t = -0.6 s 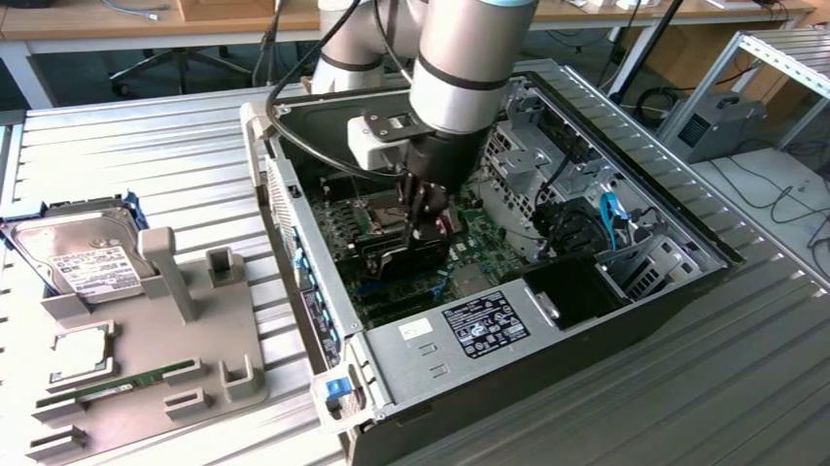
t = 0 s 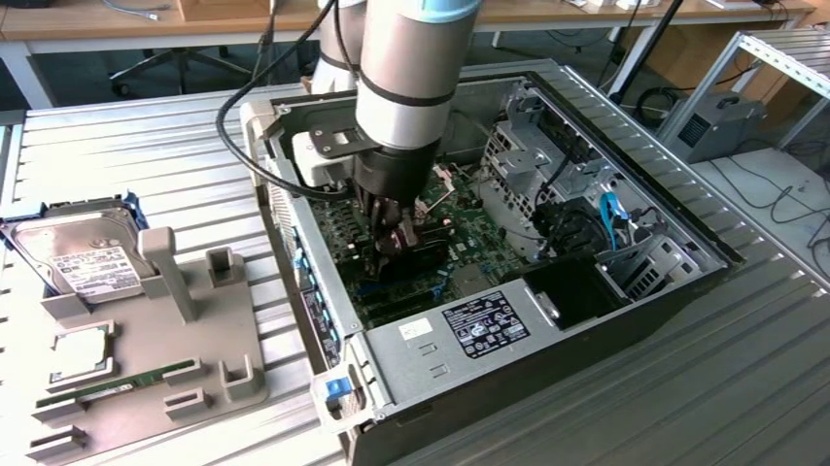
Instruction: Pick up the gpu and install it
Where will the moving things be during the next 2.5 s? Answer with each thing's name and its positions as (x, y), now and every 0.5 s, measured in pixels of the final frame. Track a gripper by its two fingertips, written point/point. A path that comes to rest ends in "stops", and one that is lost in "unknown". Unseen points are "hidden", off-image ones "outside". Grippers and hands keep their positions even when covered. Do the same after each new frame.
gripper: (377, 254)/(377, 254) (378, 258)/(378, 258) (381, 252)/(382, 253) (394, 248)/(394, 248) (411, 243)/(412, 243) (420, 236)/(420, 236)

